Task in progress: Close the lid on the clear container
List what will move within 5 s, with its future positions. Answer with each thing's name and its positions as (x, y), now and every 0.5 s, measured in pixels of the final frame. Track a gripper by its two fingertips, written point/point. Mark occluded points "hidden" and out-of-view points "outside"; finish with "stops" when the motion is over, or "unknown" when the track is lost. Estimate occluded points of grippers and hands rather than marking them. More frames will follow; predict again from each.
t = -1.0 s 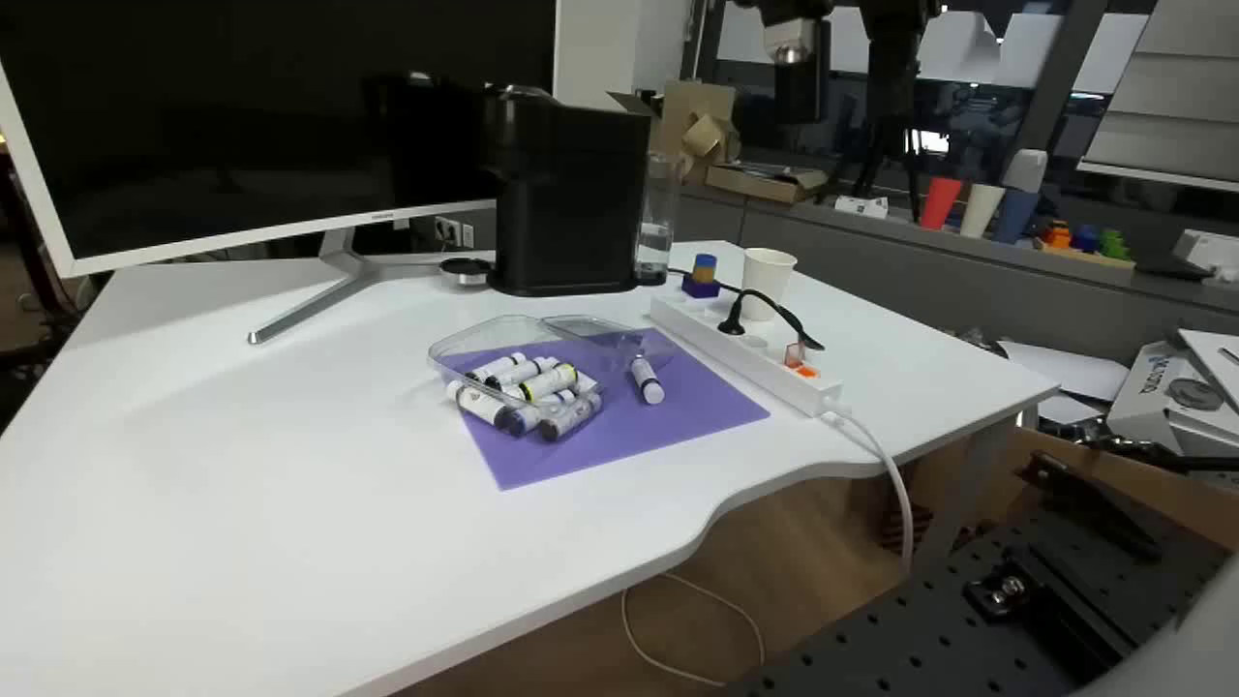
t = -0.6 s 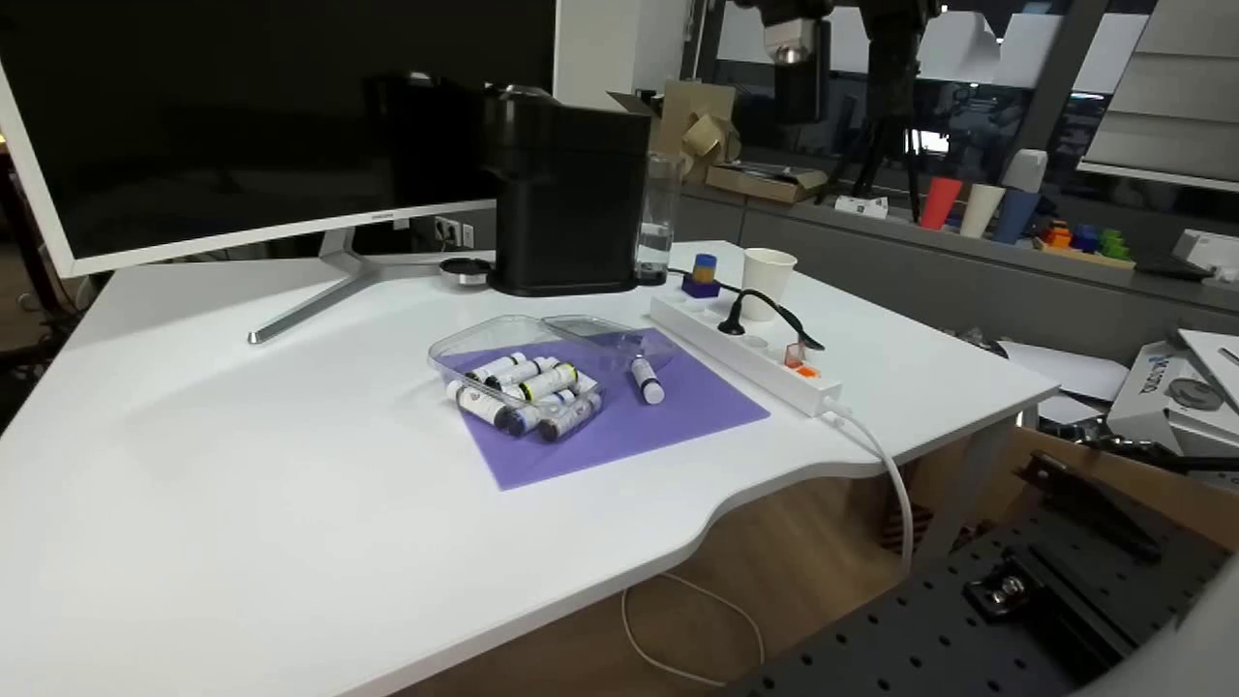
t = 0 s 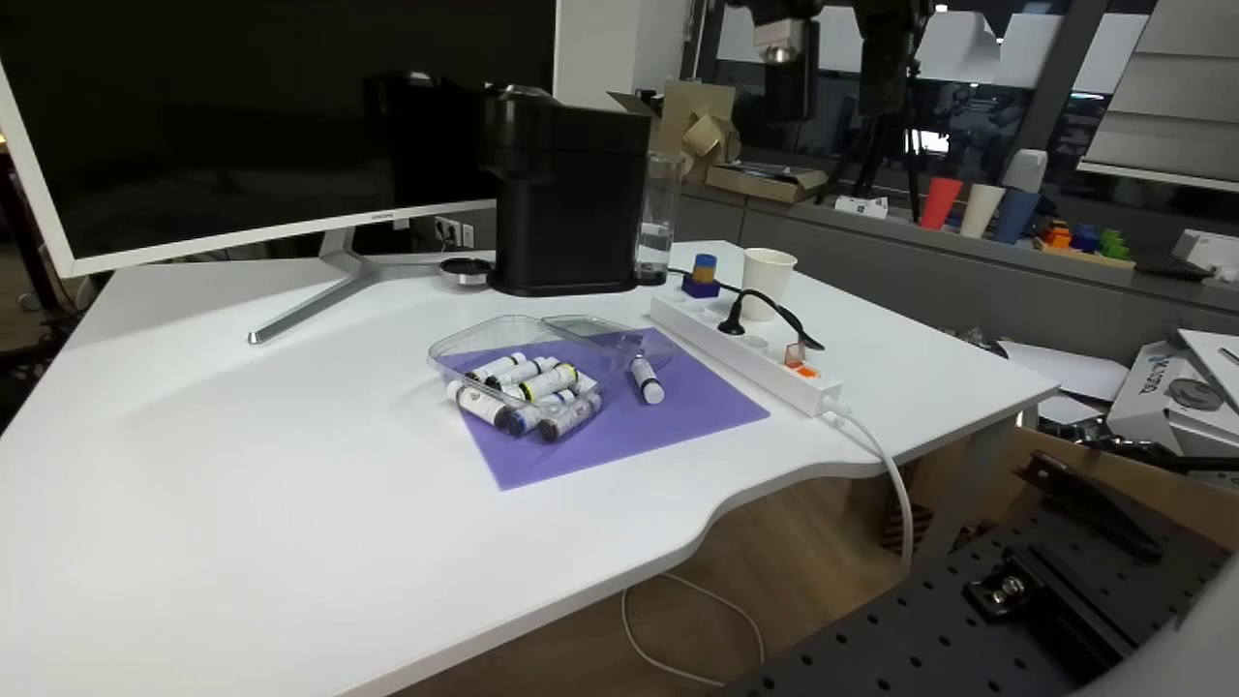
gripper: (872, 110)/(795, 118) (881, 151)/(789, 142) (849, 216)/(764, 189) (796, 240)/(720, 205) (788, 246)/(718, 204) (765, 281)/(709, 231) (733, 333)/(684, 283) (707, 363)/(659, 315) (691, 363)/(645, 317) (678, 362)/(632, 316) (664, 359)/(619, 312)

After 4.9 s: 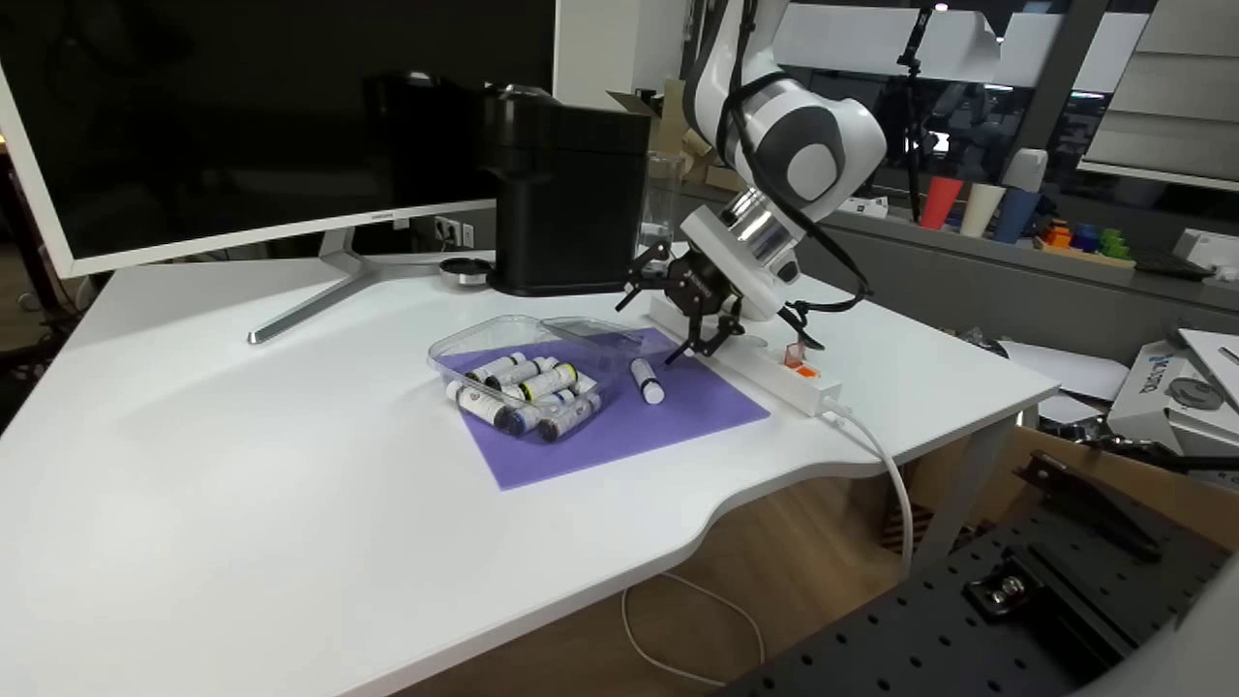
clear plastic container lid: (606, 339) (598, 334) (596, 325) (591, 306) (585, 287) (580, 276) (576, 267) (565, 265) (544, 299) (527, 349) (527, 350)
gripper: (668, 360)/(622, 313) (654, 357)/(610, 308) (649, 342)/(606, 294) (644, 321)/(600, 277) (643, 299)/(593, 264) (644, 278)/(591, 252) (629, 268)/(575, 249) (606, 268)/(554, 256) (575, 270)/(526, 268) (552, 301)/(502, 310) (618, 334)/(557, 353)

